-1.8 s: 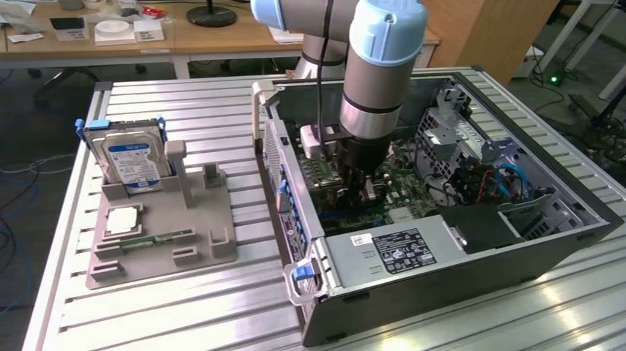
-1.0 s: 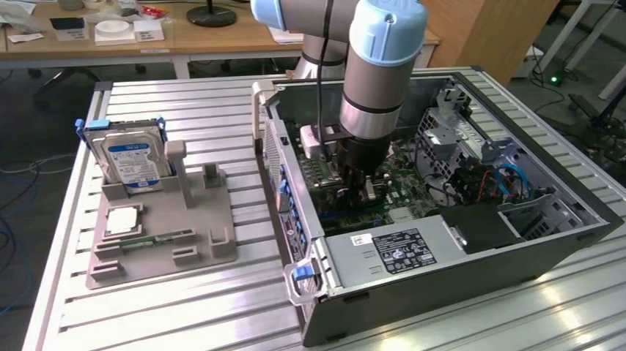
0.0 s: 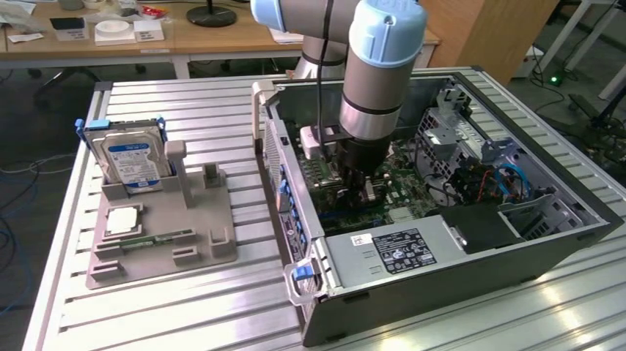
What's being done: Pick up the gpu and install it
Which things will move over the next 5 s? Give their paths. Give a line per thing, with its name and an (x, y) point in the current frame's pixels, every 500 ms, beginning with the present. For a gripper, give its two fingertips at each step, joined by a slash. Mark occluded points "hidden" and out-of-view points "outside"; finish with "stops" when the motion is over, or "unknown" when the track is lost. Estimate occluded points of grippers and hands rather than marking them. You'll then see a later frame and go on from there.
gripper: (347, 203)/(350, 211) (346, 203)/(350, 212) (346, 203)/(350, 212) (346, 203)/(350, 212) (346, 203)/(350, 212) (346, 202)/(350, 213) (346, 200)/(351, 212) (349, 192)/(354, 203) (351, 183)/(356, 195) (352, 181)/(357, 192) (354, 186)/(355, 188)

